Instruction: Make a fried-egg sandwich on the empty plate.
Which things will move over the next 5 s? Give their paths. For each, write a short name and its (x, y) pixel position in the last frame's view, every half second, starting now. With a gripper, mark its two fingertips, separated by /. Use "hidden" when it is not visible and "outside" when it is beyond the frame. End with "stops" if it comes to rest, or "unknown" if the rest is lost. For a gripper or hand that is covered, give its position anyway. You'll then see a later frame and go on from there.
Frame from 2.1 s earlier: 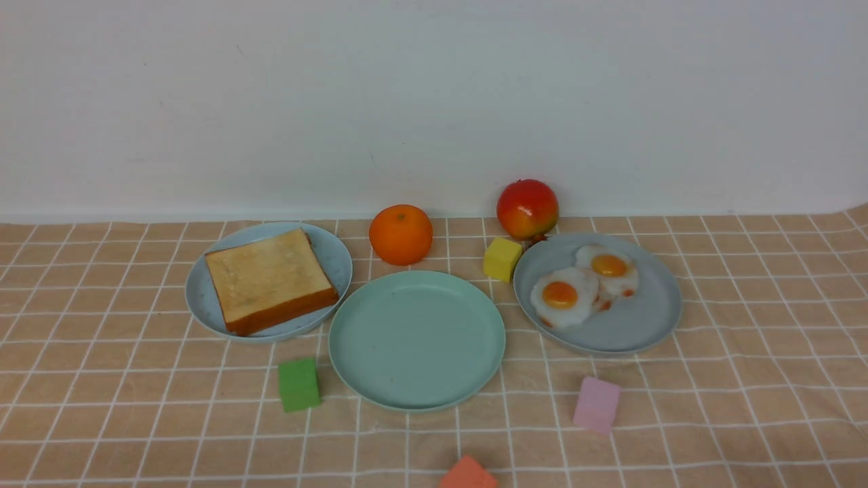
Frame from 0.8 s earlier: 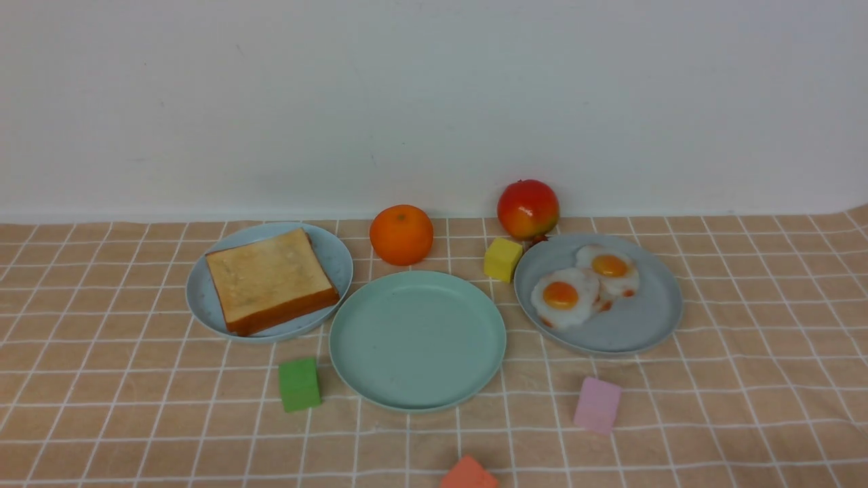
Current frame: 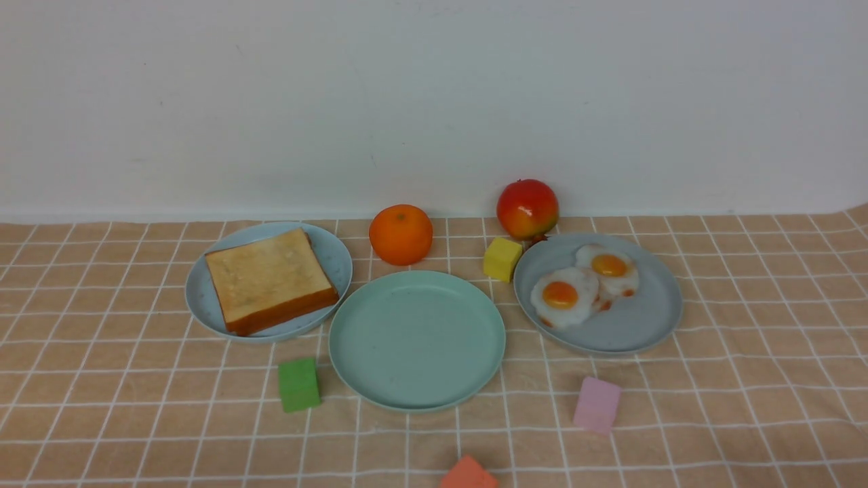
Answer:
toast slice: (270, 278) (270, 278) (270, 278) (270, 278) (270, 278) (270, 278) (270, 272) (271, 250) (272, 228) (324, 269) (383, 319)
robot's left gripper: outside outside outside outside outside (158, 316)/(187, 300) (196, 287)/(225, 271) (219, 309)/(239, 297) (216, 259)/(220, 257) (359, 313)/(363, 312) (352, 364)/(371, 357)
robot's right gripper: outside outside outside outside outside (762, 352)/(788, 336) (736, 389)/(759, 372) (735, 388)/(759, 370) (735, 388)/(759, 370) (736, 373)/(760, 356) (742, 369)/(775, 352)

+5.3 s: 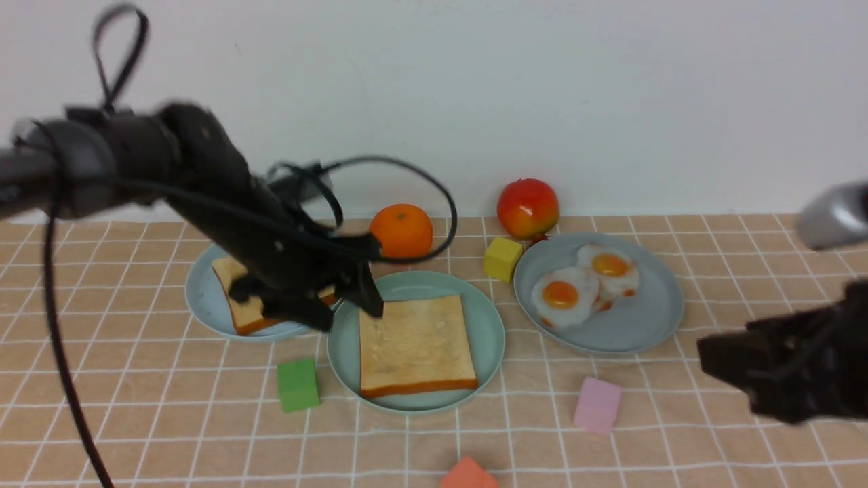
fried egg: (564, 296) (564, 296) (564, 296) (564, 296) (564, 296) (562, 295) (568, 295) (574, 278) (468, 293) (412, 317) (414, 324)
robot's left gripper: (336, 330)/(380, 317) (206, 198)/(250, 198) (175, 426)/(175, 426) (250, 384)/(250, 384) (324, 331)/(324, 331) (329, 351)/(329, 351) (332, 370)/(333, 371) (333, 375)/(334, 376) (324, 333)/(326, 334) (309, 310)/(313, 312) (257, 267)/(262, 264)
robot's right gripper: (707, 358)/(751, 341) (634, 202)/(681, 194) (689, 262)/(736, 270) (590, 239)/(642, 254) (570, 271)/(609, 286) (567, 298)/(601, 314) (586, 309)/(591, 312) (610, 280)/(611, 280) (472, 304)/(473, 305) (428, 323)/(448, 329) (537, 161)/(570, 149)

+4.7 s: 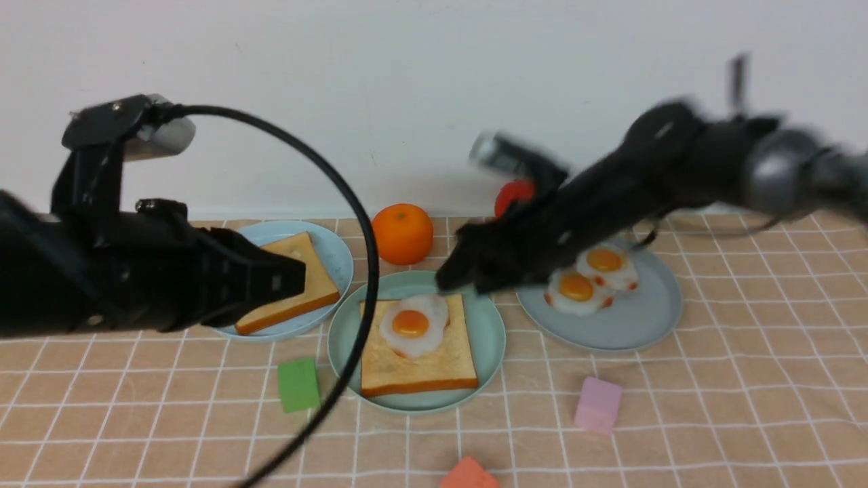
toast slice: (275, 283) (275, 283) (275, 283) (276, 283) (279, 282) (281, 281) (333, 272) (391, 291) (422, 324) stops
robot's left gripper: (295, 279)/(300, 280) (221, 255)/(232, 246) (232, 285)/(269, 249) (230, 288)/(269, 257) (223, 292)/(263, 263) (237, 299)/(257, 284) (241, 230)/(242, 229) (369, 332)/(371, 331) (365, 334)/(390, 319) (321, 292)/(359, 283) (84, 449)/(84, 449)
robot's right gripper: (440, 286)/(472, 290) (575, 134)/(600, 114) (649, 251)/(649, 251) (649, 290)/(650, 289) (647, 293)/(648, 292) (643, 292)/(643, 291) (641, 311)/(642, 308) (641, 312)/(642, 307) (641, 316)/(643, 309) (687, 334)/(691, 323) (803, 445)/(811, 433)

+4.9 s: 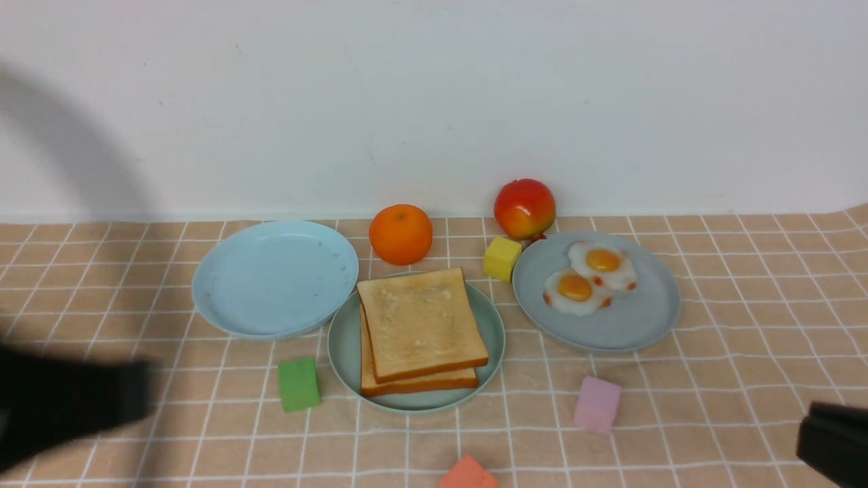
robot's left gripper: (144, 383)/(150, 384) outside outside outside outside outside outside stops
robot's right gripper: (799, 437)/(806, 425) (805, 443)/(814, 429) (804, 444)/(815, 428) (803, 445)/(816, 427) (803, 446)/(817, 426) (802, 446)/(817, 425) (801, 448)/(818, 424) (862, 467)/outside outside outside outside

